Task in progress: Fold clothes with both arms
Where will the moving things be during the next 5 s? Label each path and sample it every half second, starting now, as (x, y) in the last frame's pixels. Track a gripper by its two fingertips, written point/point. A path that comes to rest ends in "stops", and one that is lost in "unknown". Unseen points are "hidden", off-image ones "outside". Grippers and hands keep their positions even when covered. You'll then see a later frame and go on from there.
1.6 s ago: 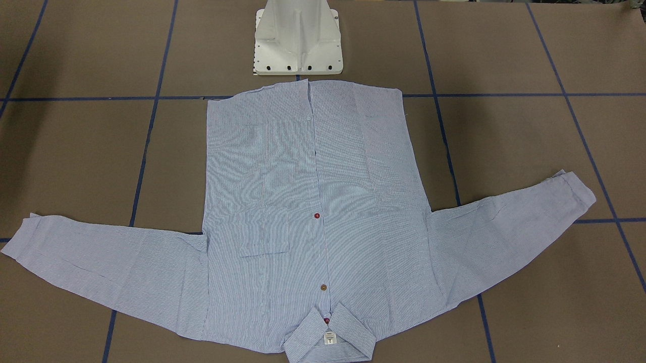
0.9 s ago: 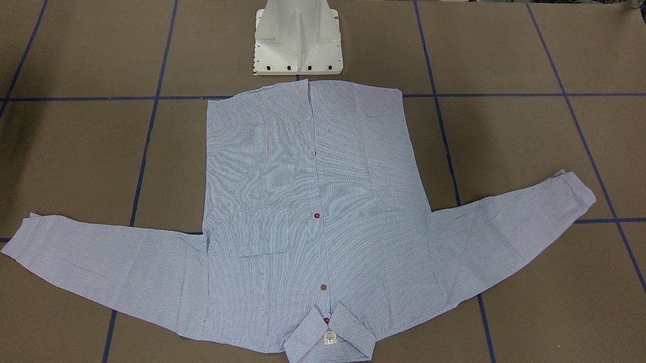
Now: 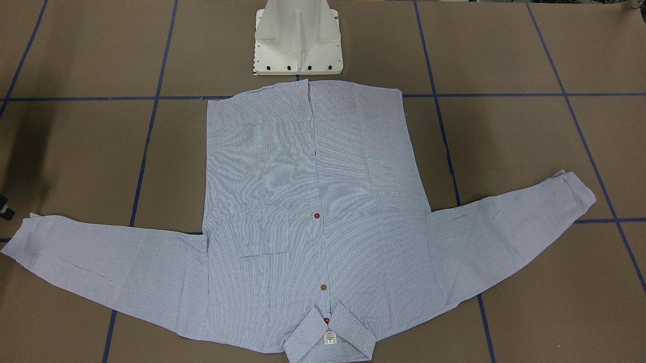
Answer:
light blue striped shirt: (313, 228) (313, 228) (313, 228) (313, 228) (313, 228) (313, 228) (313, 228) (314, 228) (325, 226) (337, 224) (340, 223)
robot's right gripper: (11, 216)/outside (28, 218)/outside (41, 218)/(16, 219) (44, 221)/(23, 222) (44, 223)/(26, 224) (36, 224)/(35, 224) (31, 225)/(30, 225) (48, 222)/(48, 222) (161, 220)/(160, 220) (298, 227)/(297, 227) (347, 233)/(347, 233)

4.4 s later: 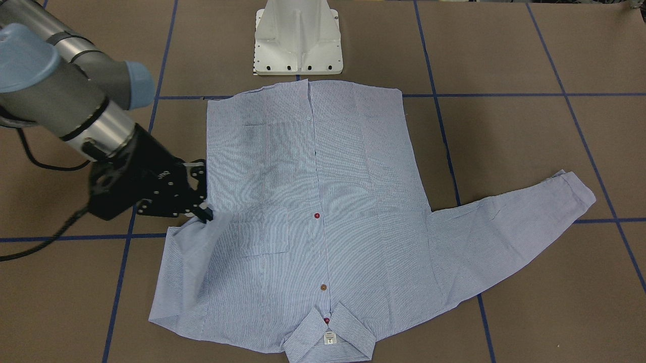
robot's right gripper: (280, 225)/(280, 225) (346, 232)/(345, 233) (356, 233)/(355, 234) (367, 237)/(367, 238) (373, 234)/(372, 235) (381, 228)/(374, 231) (397, 217)/(367, 229) (387, 227)/(351, 238) (367, 244)/(330, 247) (360, 249)/(333, 251) (354, 253)/(354, 253)

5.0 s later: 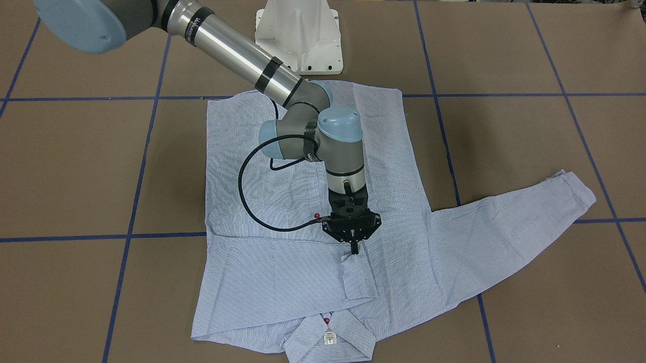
robot's right gripper: (354, 253)/(354, 253) (359, 256)/(358, 256) (368, 251)/(367, 251) (373, 243)/(373, 243) (367, 240)/(367, 240) (372, 230)/(364, 236) (386, 228)/(361, 241) (395, 237)/(356, 249) (372, 252)/(333, 261) (362, 260)/(335, 265) (361, 260)/(335, 264)

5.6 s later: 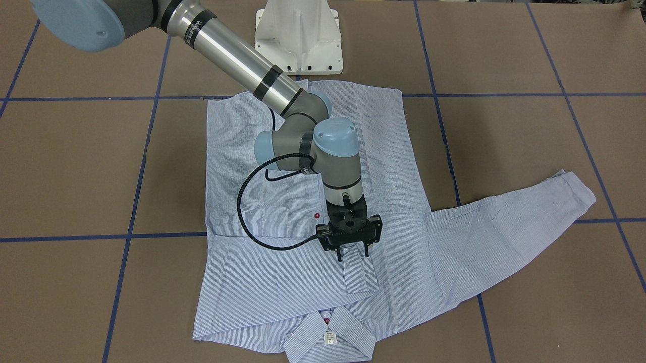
robot's left gripper: outside outside outside outside outside outside outside (640, 180)/(608, 183) (616, 181)/(587, 186) (608, 184)/(585, 188) (588, 184)/(569, 186)
robot's right gripper: (365, 256)/(340, 260) (371, 251)/(346, 255) (375, 247)/(351, 252) (393, 231)/(369, 236) (415, 214)/(392, 221) (431, 209)/(402, 217) (395, 193)/(351, 200) (288, 173)/(238, 181) (175, 157)/(121, 165) (127, 145)/(73, 148) (119, 146)/(66, 148)

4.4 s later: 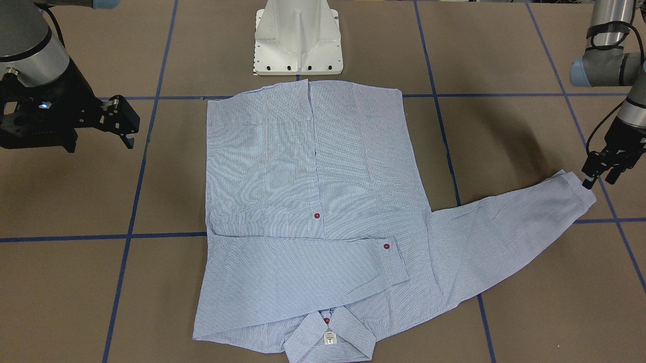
robot's left gripper: (609, 183)/(586, 188) (590, 184)/(571, 187) (583, 183)/(566, 186) (581, 184)/(567, 185) (581, 184)/(567, 185) (584, 183)/(570, 185) (587, 181)/(575, 183) (586, 181)/(576, 183) (584, 183)/(577, 184) stops
robot's right gripper: (130, 145)/(76, 149) (119, 146)/(66, 148) (119, 146)/(66, 148) (119, 146)/(66, 147) (119, 147)/(65, 148) (119, 147)/(66, 148) stops

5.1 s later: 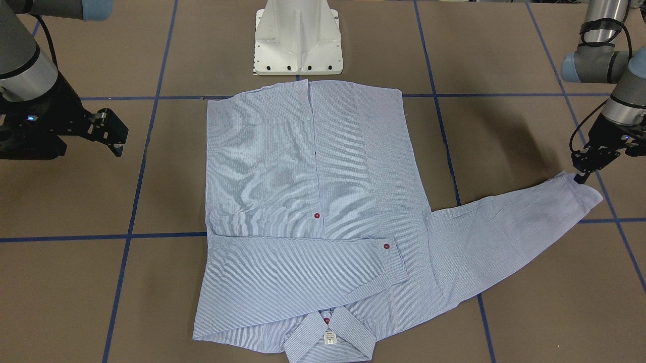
light blue striped shirt: (345, 221) (344, 221) (343, 221) (336, 220) (326, 219) (321, 219) stops
robot's left gripper: (578, 183)/(578, 183) (567, 180)/(566, 180) (542, 179)/(542, 179) (497, 188)/(496, 188) (413, 178)/(412, 178) (356, 191)/(356, 191) (321, 199)/(320, 199) (279, 201)/(278, 201) (252, 219)/(251, 219) (244, 212)/(223, 211) (271, 207)/(231, 202)
robot's right gripper: (118, 152)/(66, 151) (116, 152)/(64, 151) (109, 150)/(57, 149) (77, 150)/(22, 153) (45, 148)/outside (43, 148)/outside (42, 150)/outside (42, 152)/outside (42, 152)/outside (44, 153)/outside (63, 141)/(8, 148)

